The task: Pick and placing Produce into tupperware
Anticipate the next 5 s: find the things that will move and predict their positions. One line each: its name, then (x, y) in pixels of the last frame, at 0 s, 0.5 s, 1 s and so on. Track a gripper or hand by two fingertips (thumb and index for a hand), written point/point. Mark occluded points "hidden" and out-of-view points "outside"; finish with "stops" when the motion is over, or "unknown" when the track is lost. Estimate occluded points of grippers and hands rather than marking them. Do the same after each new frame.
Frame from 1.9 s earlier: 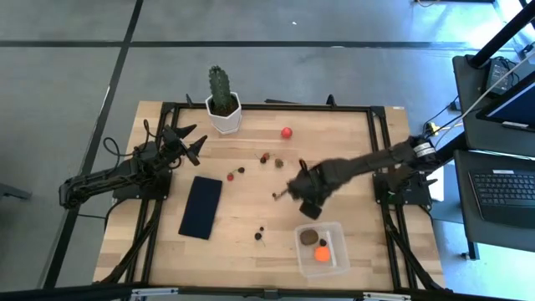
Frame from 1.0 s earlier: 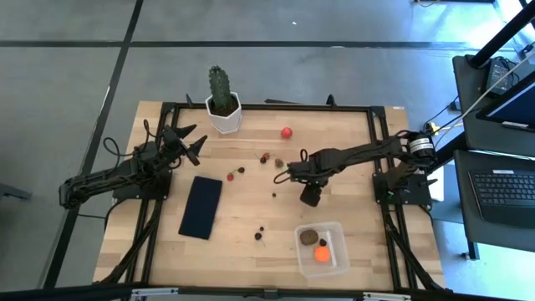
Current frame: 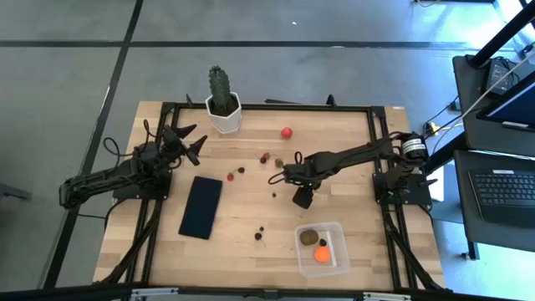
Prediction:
robot's right gripper: (304, 194)/(309, 185) (307, 199)/(311, 190) (307, 199)/(311, 192) (309, 196)/(310, 196) (306, 198)/(306, 198) (324, 237)/(324, 237) (327, 242)/(328, 242) (325, 244)/(329, 241) (319, 241)/(326, 233) (304, 229)/(308, 219) (278, 197)/(278, 186)

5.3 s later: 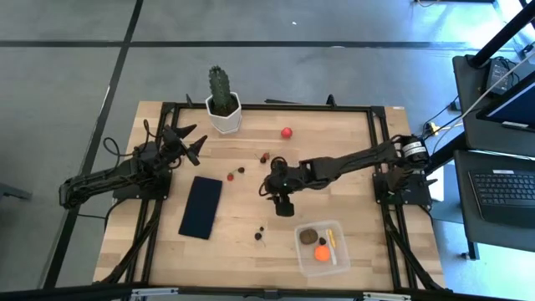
robot's right gripper: (267, 199)/(267, 188) (270, 194)/(270, 184) (273, 193)/(273, 183) (272, 199)/(272, 188) (272, 197)/(273, 191) (271, 194)/(271, 192) (288, 210)/(288, 209) (319, 241)/(320, 240) (320, 246)/(323, 243) (318, 248)/(324, 242) (309, 226)/(314, 218)

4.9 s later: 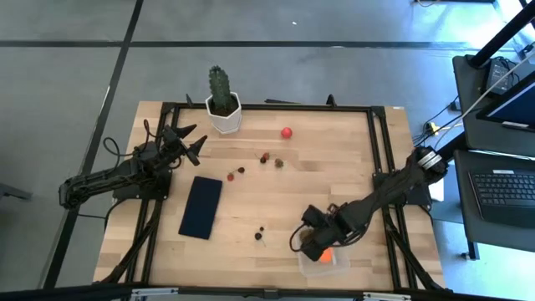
robot's right gripper: (311, 238)/(316, 230) (297, 179)/(301, 169) (278, 166)/(283, 158) (276, 159)/(281, 152) (277, 158)/(284, 150) (275, 160)/(286, 148) (272, 160)/(283, 149) (270, 165)/(281, 154) (272, 166)/(282, 156) (275, 164)/(281, 158) (276, 163)/(280, 160)

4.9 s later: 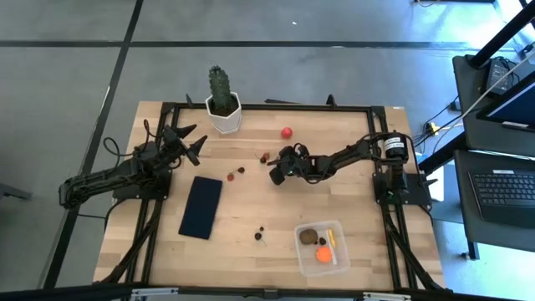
strawberry with green top: (279, 162) hidden hidden hidden hidden hidden hidden hidden hidden (332, 247) (332, 247)
robot's right gripper: (276, 163)/(280, 160) (270, 171)/(273, 167) (300, 225)/(302, 221) (317, 239)/(321, 235) (321, 240)/(326, 235) (326, 245)/(331, 239) (323, 247)/(329, 241) (320, 250)/(332, 238) (317, 250)/(330, 236) (300, 205)/(309, 186) (290, 157)/(291, 138)

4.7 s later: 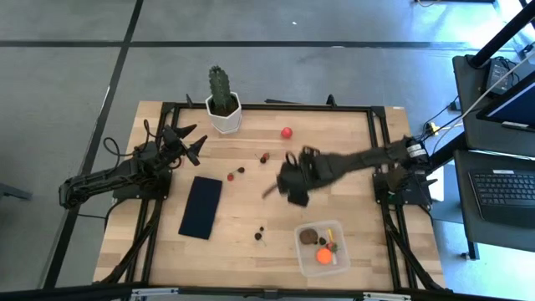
human hand: outside outside (318, 298)/(324, 292) (315, 299)/(322, 286) (316, 299)/(323, 282) (309, 293)/(318, 279) (301, 287)/(313, 277) (300, 287)/(312, 277) (300, 289)/(311, 277) (301, 291)/(310, 279) (302, 292)/(311, 282)
robot's right gripper: (294, 185)/(300, 165) (288, 134)/(286, 115) (283, 112)/(286, 93) (280, 110)/(284, 91) (281, 110)/(286, 92) (285, 127)/(288, 111) (286, 138)/(287, 123) (286, 140)/(288, 125) stops

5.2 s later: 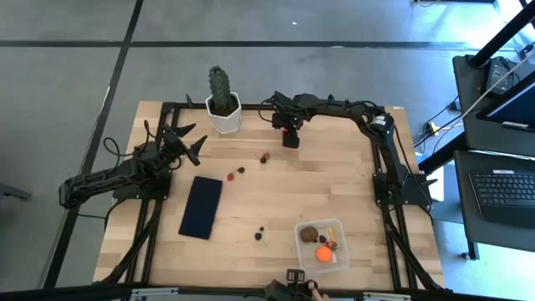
round red fruit: (288, 132) hidden hidden hidden hidden hidden hidden hidden hidden hidden (314, 249)
robot's right gripper: (287, 136)/(287, 129) (288, 138)/(289, 131) (290, 170)/(293, 162) (299, 217)/(305, 209) (314, 245)/(322, 238) (319, 253)/(326, 245) (314, 257)/(320, 248) (314, 258)/(320, 247) (314, 258)/(319, 246) (312, 259)/(320, 241) (291, 235)/(292, 214)

